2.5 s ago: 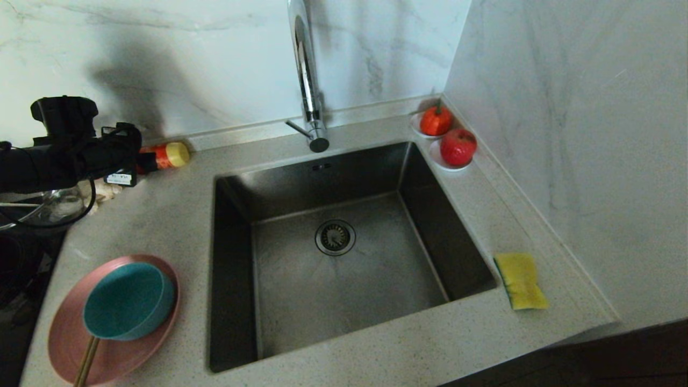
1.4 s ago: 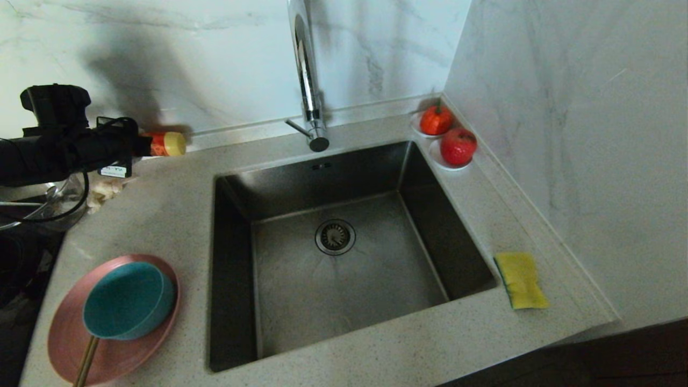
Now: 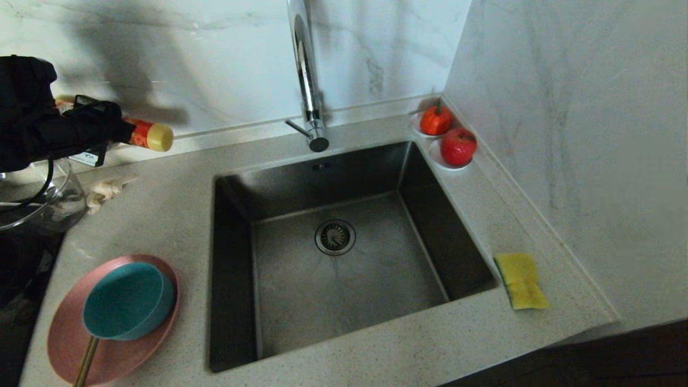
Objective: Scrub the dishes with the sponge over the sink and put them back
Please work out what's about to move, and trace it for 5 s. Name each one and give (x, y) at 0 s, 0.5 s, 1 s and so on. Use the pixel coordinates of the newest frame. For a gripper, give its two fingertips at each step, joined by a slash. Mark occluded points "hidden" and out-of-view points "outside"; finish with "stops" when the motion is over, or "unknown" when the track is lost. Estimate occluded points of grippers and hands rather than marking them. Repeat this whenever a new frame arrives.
yellow and orange dish soap bottle: (95, 117) (95, 115) (96, 114) (97, 111) (98, 105) (98, 104) (106, 110) (113, 118) stops
robot's left gripper: (108, 127)/(113, 105) (106, 129)/(115, 108) (100, 125)/(112, 107) (98, 122)/(114, 107) (96, 116)/(115, 105) (94, 117)/(116, 110) (99, 120)/(122, 115) (104, 127)/(128, 122) (103, 124)/(128, 121) (105, 127)/(130, 124) (96, 127)/(136, 120)

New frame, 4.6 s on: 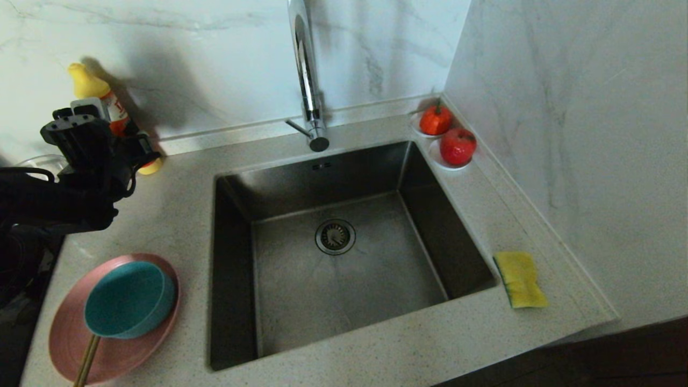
robot's left gripper: (105, 127)/(130, 123) (94, 127)/(137, 120) (77, 113)/(130, 104) (43, 77)/(106, 65) outside/(58, 11) outside (53, 114)/(54, 113) (141, 159)/(142, 159) (209, 150)/(210, 150) (236, 133)/(237, 133) (255, 118)/(255, 117)

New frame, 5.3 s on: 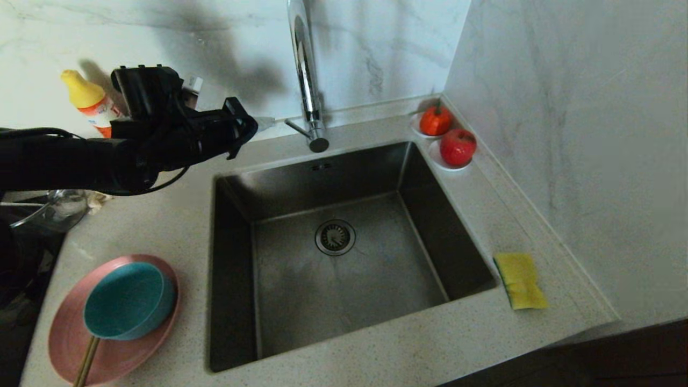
robot's left gripper: (264, 111)/(265, 110) (270, 101)/(270, 101) (282, 101)/(282, 101) (285, 103)/(285, 103) (286, 105)/(286, 105) (287, 102)/(287, 101) (288, 110)/(288, 110) (289, 114)/(289, 114) (264, 88)/(265, 88) (221, 63)/(221, 62) (101, 62)/(101, 61)

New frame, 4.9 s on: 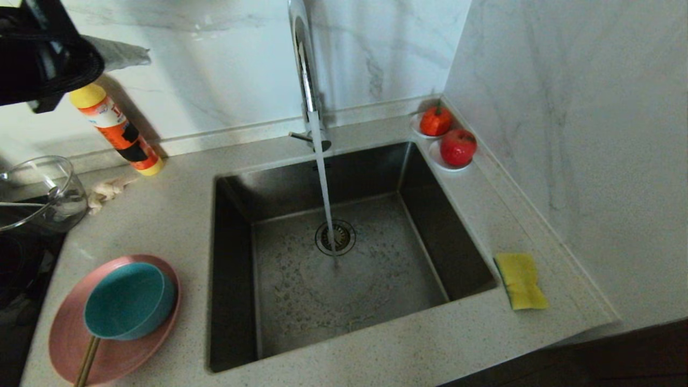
robot's left gripper: (137, 42)/(137, 41) (9, 135)/(10, 134) outside outside (4, 341)/(5, 340) (18, 381)/(19, 381) outside outside outside outside outside

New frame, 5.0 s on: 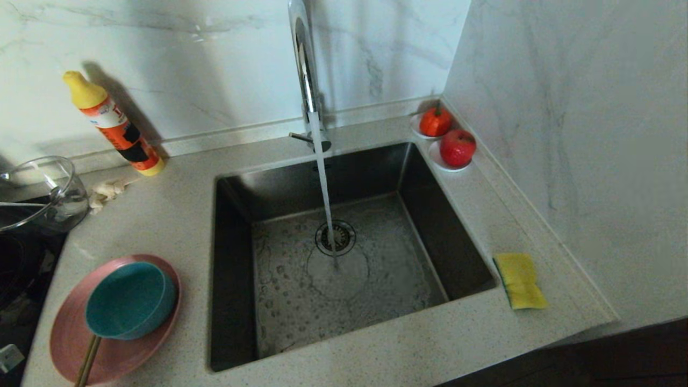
pair of wooden chopsticks: (88, 360) (88, 360) (88, 360) (88, 360) (88, 359) (90, 354) (84, 351) (67, 339) (49, 328) (31, 317) (14, 314)
robot's left gripper: outside outside outside outside outside/(121, 369) outside/(122, 361) outside/(104, 376) outside/(90, 386) (86, 382)/(92, 377) (75, 374)/(81, 369) (55, 363)/(62, 358)

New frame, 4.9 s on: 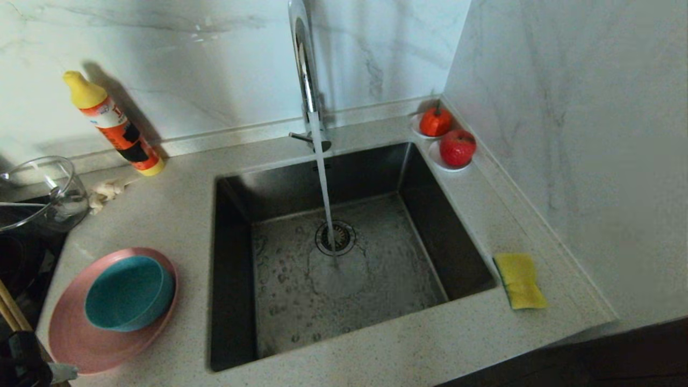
pair of wooden chopsticks: (15, 316) (7, 300) (45, 193) (110, 166) (191, 196) (260, 226) (280, 241) (296, 235) (307, 225) (316, 218) (314, 214)
robot's left gripper: (58, 366)/(64, 361) (39, 328)/(46, 324) (68, 241)/(74, 239) (181, 225)/(186, 225) (242, 250)/(246, 251) (245, 273)/(249, 276) (269, 283)/(273, 286) (282, 280)/(286, 283) (299, 263)/(303, 265) (306, 258)/(309, 259) (304, 255)/(307, 256)

